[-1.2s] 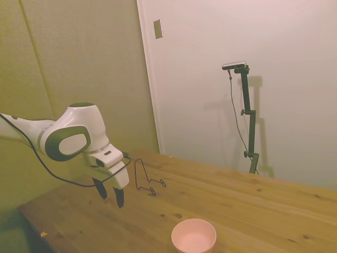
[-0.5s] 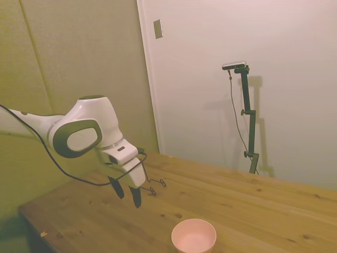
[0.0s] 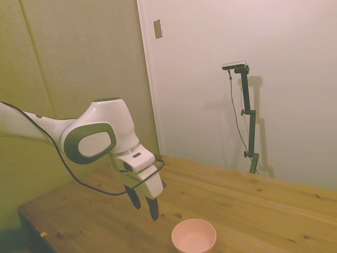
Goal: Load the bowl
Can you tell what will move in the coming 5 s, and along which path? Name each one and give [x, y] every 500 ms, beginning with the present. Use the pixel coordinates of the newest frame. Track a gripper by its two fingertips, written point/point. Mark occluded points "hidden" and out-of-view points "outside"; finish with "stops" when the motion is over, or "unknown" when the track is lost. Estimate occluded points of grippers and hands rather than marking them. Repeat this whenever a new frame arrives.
pink bowl: [194, 237] [194, 237] [194, 237] [194, 237] [194, 238] [195, 240] [196, 235] [182, 192] [168, 164] [161, 161] [151, 163]
robot gripper: [138, 209]/[155, 221] [157, 218]/[174, 231] [168, 225]/[185, 239] [173, 229]/[188, 241] [177, 233]/[186, 239] [181, 238]/[184, 240] [182, 229]/[184, 230] [168, 186]/[170, 187] [154, 161]/[156, 162] [147, 156]/[149, 156] [138, 158]/[140, 158]

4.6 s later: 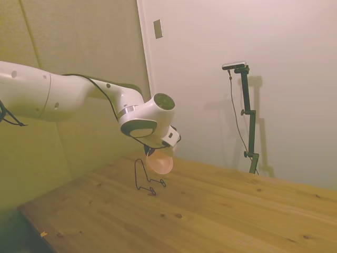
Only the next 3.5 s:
pink bowl: [160, 161] [148, 164] [147, 167] [147, 170] [147, 174] [147, 177] stops
robot gripper: [146, 156]/[148, 157] [136, 158]/[138, 159] [136, 160]/[138, 160] [136, 163]/[138, 163] [137, 166]/[139, 167] [136, 168]/[141, 169] [134, 165]/[146, 170] [134, 163]/[149, 170]

